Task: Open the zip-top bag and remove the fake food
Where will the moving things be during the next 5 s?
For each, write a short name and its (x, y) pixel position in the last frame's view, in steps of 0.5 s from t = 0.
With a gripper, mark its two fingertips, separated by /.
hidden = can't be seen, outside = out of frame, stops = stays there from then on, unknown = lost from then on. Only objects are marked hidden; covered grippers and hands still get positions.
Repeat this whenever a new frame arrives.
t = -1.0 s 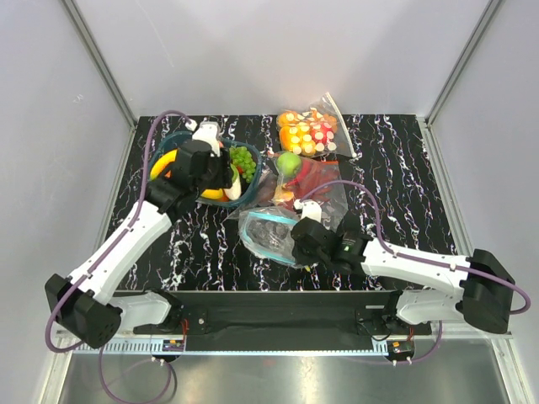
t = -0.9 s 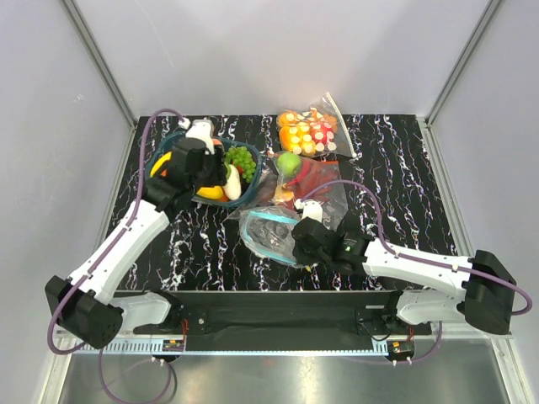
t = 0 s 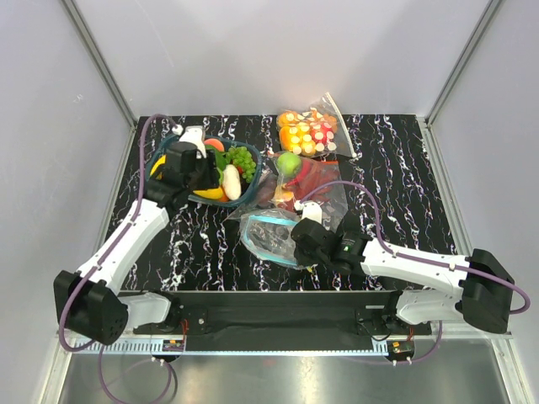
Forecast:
clear zip-top bag with blue seal: (275, 239) (275, 240) (275, 240) (275, 240) (275, 240) (276, 240) (279, 243) (303, 264) (336, 303) stops
robot's left gripper: (201, 174)/(217, 174) (210, 175)/(226, 175) (212, 174)/(227, 174) (209, 172)/(228, 172) (204, 172)/(230, 171) (202, 167)/(231, 168) (185, 173)/(216, 172) (171, 192)/(204, 191) (168, 193)/(202, 192) (165, 191)/(199, 188) (156, 192)/(191, 188)
robot's right gripper: (296, 253)/(296, 253) (296, 254)/(296, 254) (297, 255)/(297, 255) (298, 255)/(298, 255) (297, 255)/(297, 255) (298, 255)/(298, 255) (295, 251)/(318, 244) (308, 242)/(335, 230) (324, 230)/(355, 221) (343, 191)/(375, 191) (363, 176)/(394, 180)

